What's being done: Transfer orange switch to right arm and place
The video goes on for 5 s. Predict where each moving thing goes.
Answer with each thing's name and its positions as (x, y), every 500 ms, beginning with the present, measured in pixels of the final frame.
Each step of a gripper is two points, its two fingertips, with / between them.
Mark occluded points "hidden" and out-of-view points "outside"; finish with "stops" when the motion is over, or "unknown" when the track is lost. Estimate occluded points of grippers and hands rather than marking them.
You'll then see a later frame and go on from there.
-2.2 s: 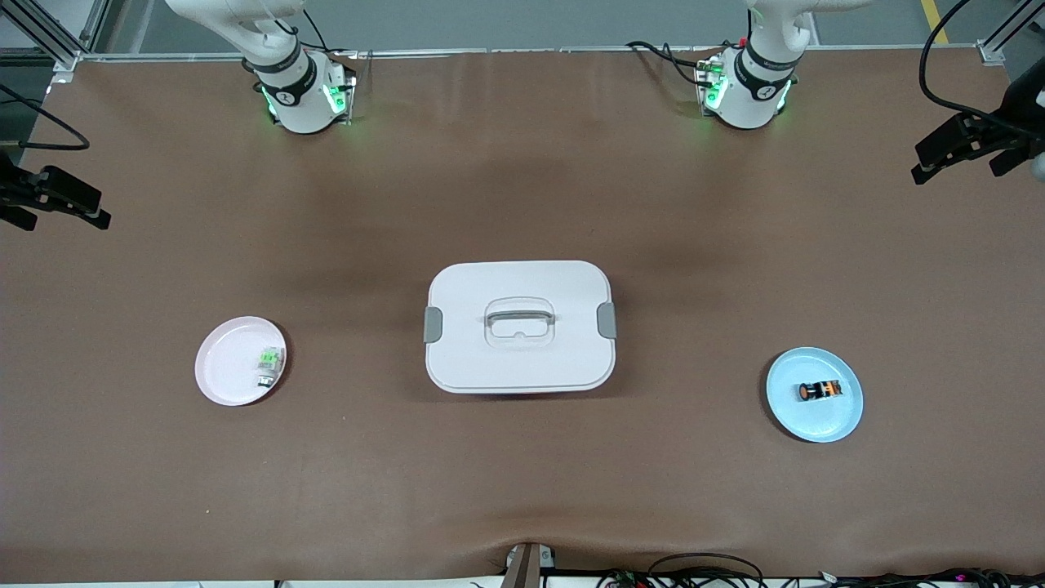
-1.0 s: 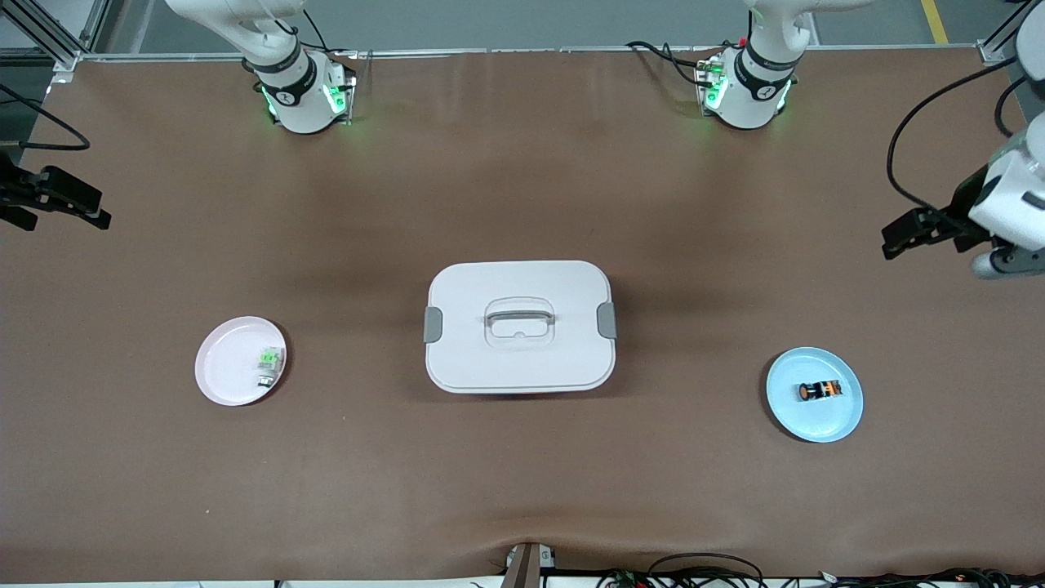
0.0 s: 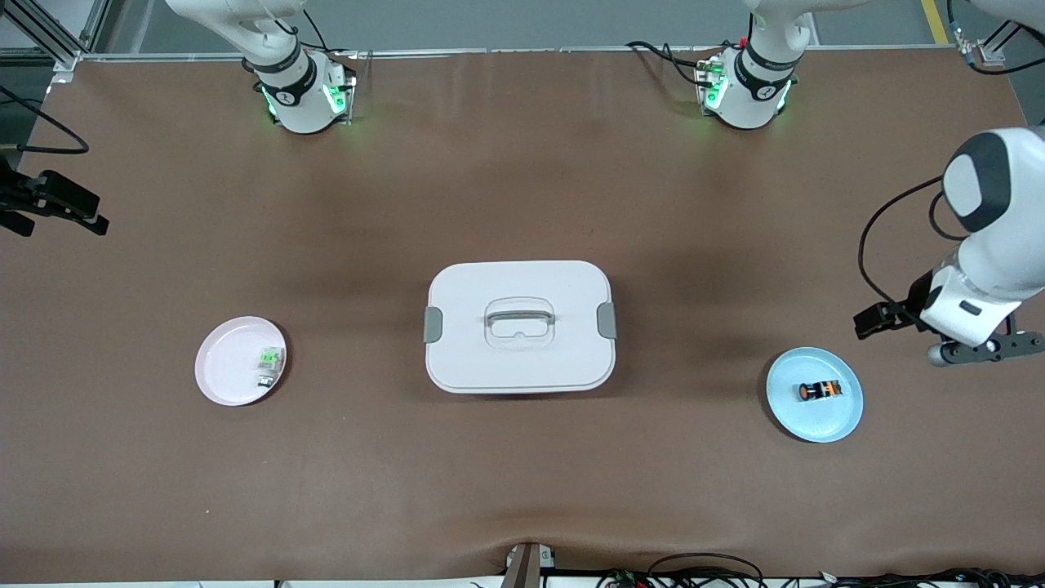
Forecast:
robot's left gripper: (862, 334)/(916, 326) (844, 368)/(893, 360) (826, 380)/(872, 371) (809, 382)/(854, 375) (808, 388)/(852, 383) (802, 390)/(845, 385) (799, 389)/(842, 385) (800, 391)/(843, 387) (802, 391)/(836, 388) (806, 395)/(839, 392) (809, 397)/(842, 393)
robot's right gripper: (34, 230)/(103, 229) (35, 229)/(103, 228) (27, 224)/(95, 224) (32, 226)/(99, 226) (36, 226)/(103, 226) (36, 225)/(103, 225) (35, 215)/(102, 216) (41, 208)/(109, 207) (39, 206)/(107, 208) (30, 206)/(100, 210) (29, 206)/(99, 210)

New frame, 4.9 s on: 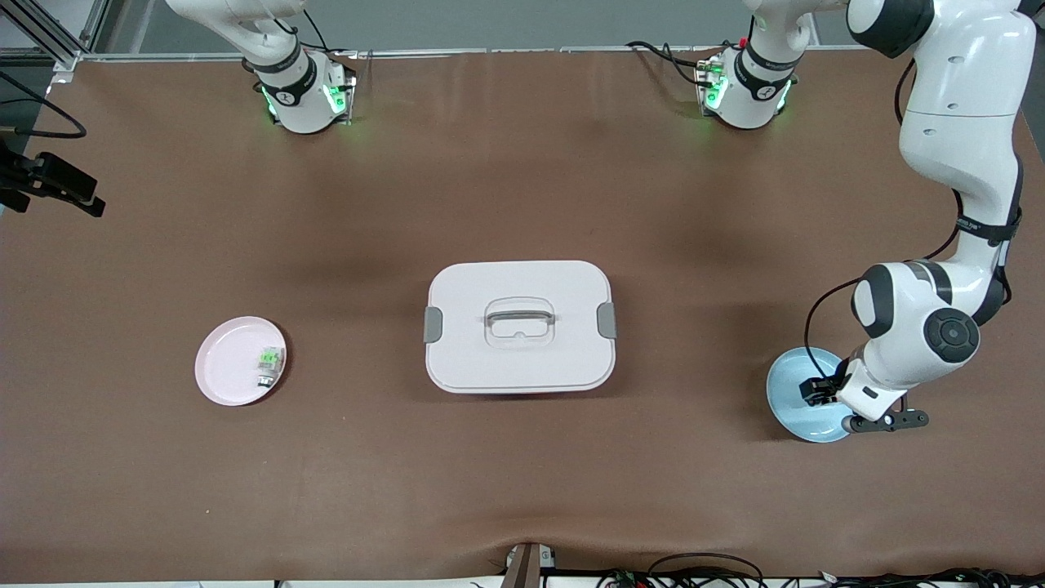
orange and black switch: (823, 392) (819, 380) (796, 359) (746, 334) (689, 308) (625, 274) (570, 242) (533, 221) (509, 208) (487, 199) (478, 194)
robot's left gripper: (808, 397)/(841, 394) (809, 389)/(843, 386) (785, 364)/(821, 360) (732, 339)/(767, 331) (670, 315)/(702, 299) (604, 284)/(633, 262) (550, 245)/(577, 217) (511, 221)/(536, 190) (494, 214)/(514, 179) (475, 204)/(494, 167) (465, 193)/(485, 157)
robot's right gripper: (29, 206)/(99, 210) (29, 206)/(99, 210) (30, 206)/(100, 210) (30, 206)/(100, 210) (31, 207)/(102, 209) (47, 207)/(117, 207) (68, 197)/(134, 194) (149, 209)/(186, 202) (246, 173)/(269, 174) (361, 166)/(383, 167) (411, 159)/(441, 158)

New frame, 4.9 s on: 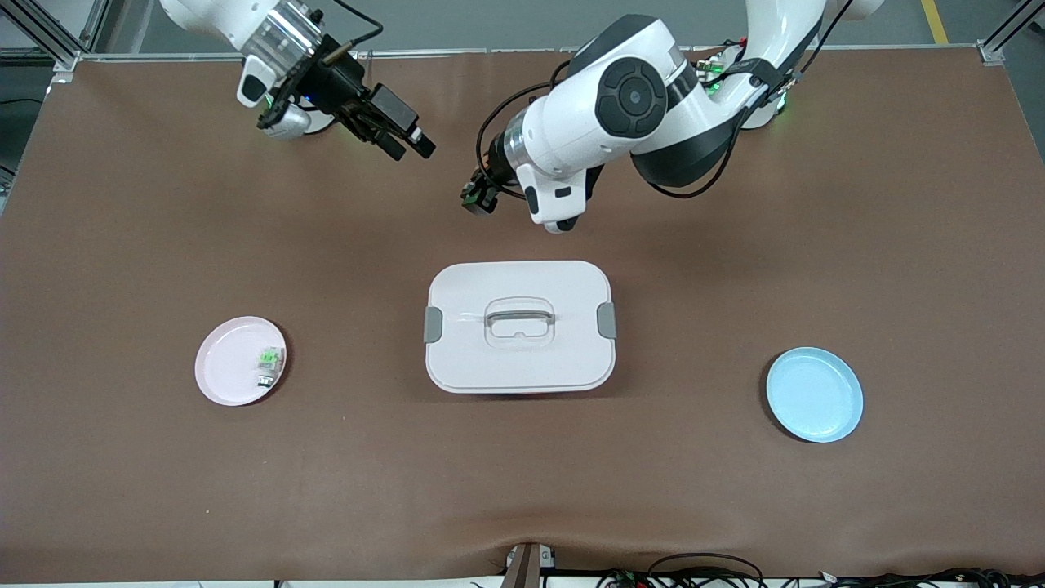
orange and black switch: (478, 194) (477, 192) (475, 189) (473, 186) (471, 185) (470, 185) (469, 185) (469, 185) (470, 184) (469, 180) (459, 184)
robot's left gripper: (467, 196)/(487, 160) (459, 185)/(479, 150) (462, 188)/(482, 154) (462, 189)/(483, 154) (459, 186)/(480, 152) (459, 186)/(480, 152) (458, 186)/(479, 152) (458, 186)/(479, 152) (457, 195)/(484, 147) (513, 242)/(536, 193) (597, 306)/(623, 258)
robot's right gripper: (403, 156)/(431, 154) (443, 169)/(475, 169) (458, 175)/(491, 175) (461, 172)/(494, 172) (458, 176)/(491, 177) (458, 176)/(491, 177) (475, 178)/(490, 177) (475, 178)/(490, 177) (476, 179)/(491, 178) (476, 178)/(492, 178) (463, 184)/(482, 177)

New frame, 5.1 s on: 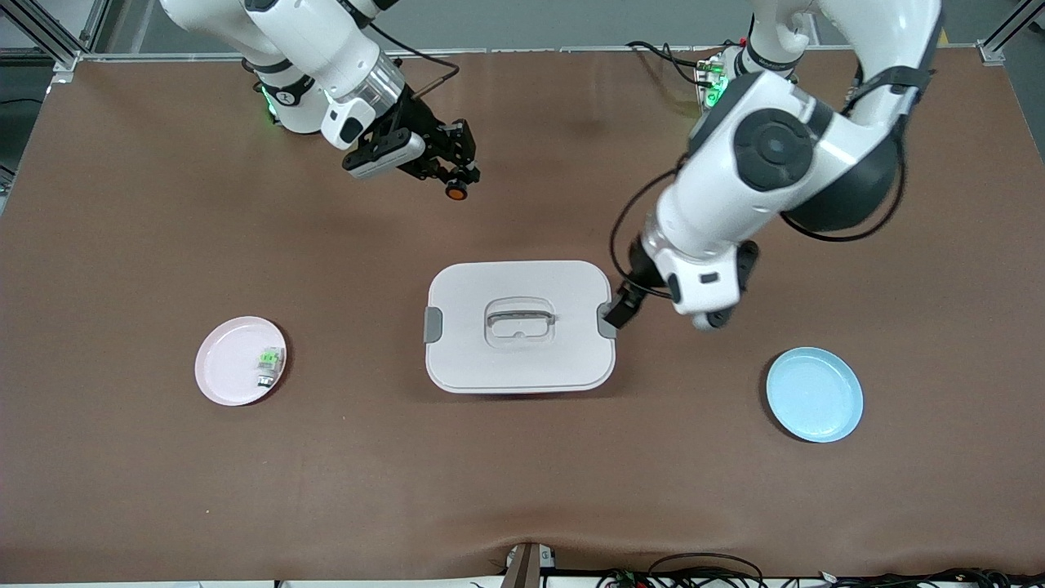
orange and black switch: (457, 185) (389, 188) (308, 229) (265, 251) (229, 283) (216, 310) (222, 327) (228, 344) (231, 351) stops
robot's left gripper: (612, 315)/(639, 268) (700, 350)/(740, 314) (778, 350)/(827, 322) (859, 313)/(919, 296) (902, 259)/(970, 251) (889, 209)/(958, 203) (884, 208)/(953, 203) stops
robot's right gripper: (455, 186)/(475, 178) (380, 190)/(402, 179) (295, 236)/(313, 218) (254, 258)/(267, 238) (201, 297)/(210, 277) (207, 328)/(215, 310) (224, 350)/(231, 332) (228, 360)/(234, 341) (226, 363)/(232, 345) (226, 366)/(234, 344) (219, 374)/(235, 334)

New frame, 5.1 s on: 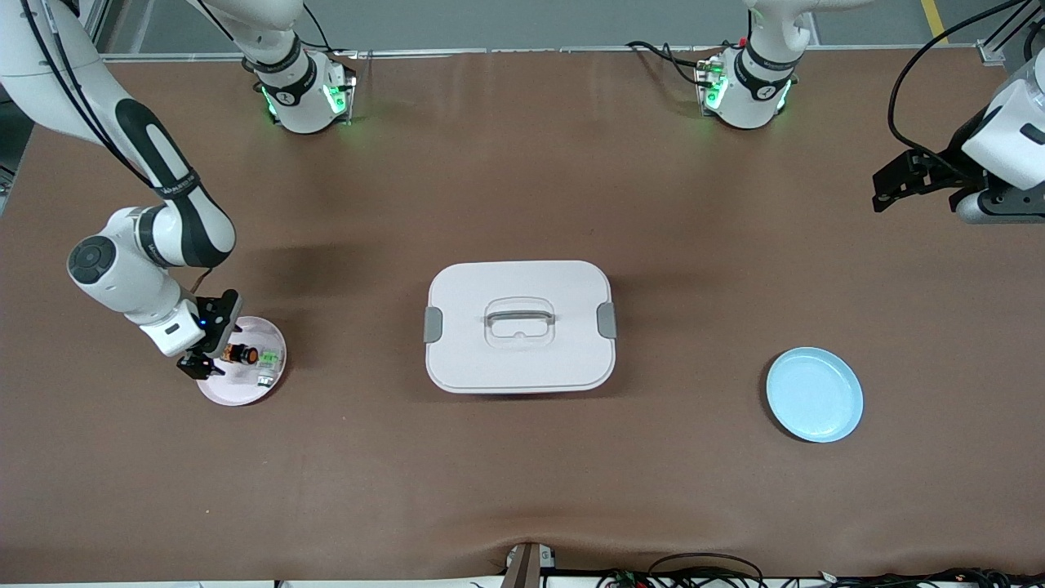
robot's right gripper: (219, 373)/(234, 333) (185, 348)/(213, 307) (151, 309)/(196, 275) (133, 275)/(191, 262) (83, 252)/(141, 256) (79, 240)/(138, 244) (17, 218)/(87, 209) (23, 216)/(93, 207) stops

